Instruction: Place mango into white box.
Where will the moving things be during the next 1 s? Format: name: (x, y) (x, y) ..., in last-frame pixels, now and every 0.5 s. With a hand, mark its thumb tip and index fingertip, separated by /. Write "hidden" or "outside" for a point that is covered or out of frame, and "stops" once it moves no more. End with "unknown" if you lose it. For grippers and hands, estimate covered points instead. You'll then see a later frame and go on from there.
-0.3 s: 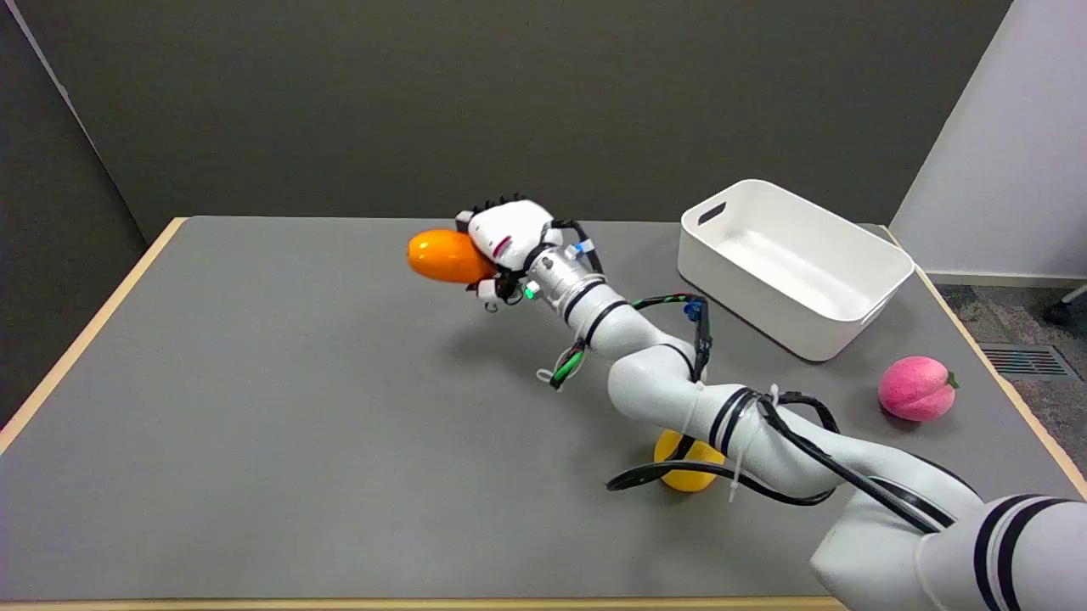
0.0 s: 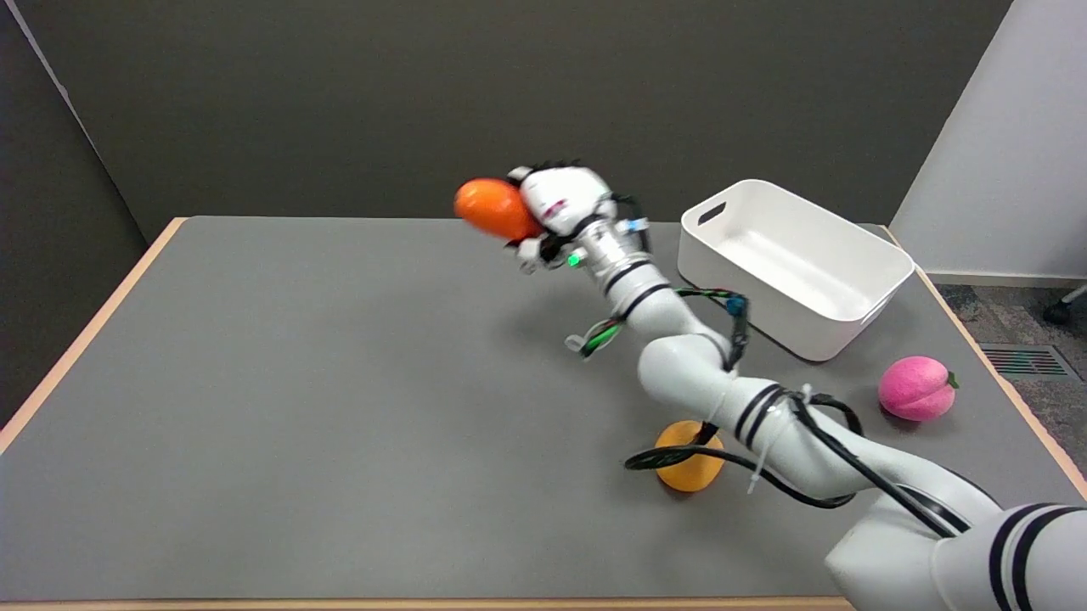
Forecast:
orange mango: (499, 209) (695, 136) (824, 136)
white five-fingered robot hand: (510, 244)/(508, 183) (674, 180)/(712, 115) (797, 178)/(842, 119)

